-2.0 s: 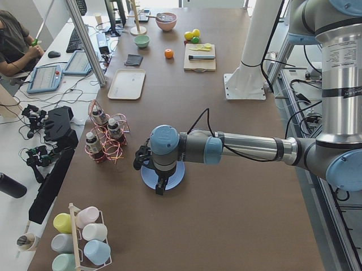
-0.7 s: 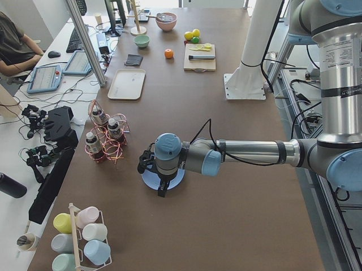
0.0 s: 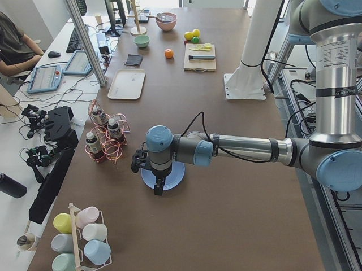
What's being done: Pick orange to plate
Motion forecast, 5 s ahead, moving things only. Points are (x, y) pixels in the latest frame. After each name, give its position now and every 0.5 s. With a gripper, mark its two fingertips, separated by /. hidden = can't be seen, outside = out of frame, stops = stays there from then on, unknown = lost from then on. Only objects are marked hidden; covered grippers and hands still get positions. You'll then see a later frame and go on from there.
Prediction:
blue plate: (163, 171) (163, 171) (163, 171) (163, 171) (163, 171) (163, 171) (163, 171) (163, 171) (163, 147) (162, 114) (170, 100)
left gripper: (158, 195)/(159, 192) (159, 192)/(161, 189) (161, 189)/(163, 186) (161, 189)/(163, 185) (156, 195)/(159, 192) (152, 202)/(154, 198) (150, 202)/(152, 198) (149, 198)/(151, 195) (153, 171)/(154, 168) (158, 133)/(159, 130) (167, 118)/(168, 115)

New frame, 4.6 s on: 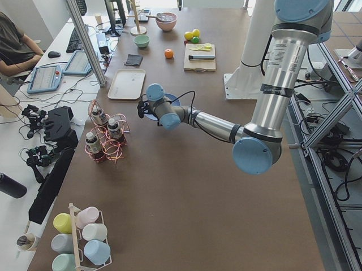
blue plate: (162, 107) (172, 98) (181, 90) (187, 84) stops
orange: (169, 54) (169, 54) (169, 54) (169, 54) (169, 54) (169, 54) (169, 54) (177, 65) (188, 77) (190, 81) (191, 82)
left gripper: (159, 126)/(159, 123) (169, 116)/(170, 113) (180, 105)/(180, 103) (187, 98)/(187, 96) (188, 99)/(188, 96) (188, 99)/(188, 96) (187, 99)/(187, 96) (183, 105)/(183, 101) (177, 112)/(177, 109) stops
right gripper: outside outside outside (169, 49)/(170, 47) (169, 54)/(169, 51) (168, 56)/(169, 53) (168, 56)/(169, 53) (176, 66)/(177, 63) (187, 79)/(188, 75) stops

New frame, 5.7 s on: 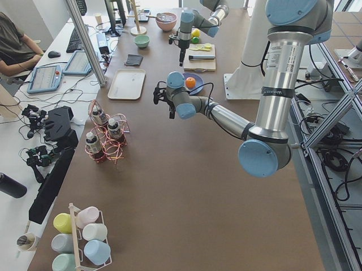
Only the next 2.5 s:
left gripper: (172, 119)/(173, 116) (164, 151)/(165, 148) (161, 170)/(163, 167) (158, 188)/(161, 184) (157, 199)/(159, 195) (157, 202)/(159, 198)
right gripper: (181, 67)/(182, 63) (173, 37)/(173, 35) outside outside outside outside

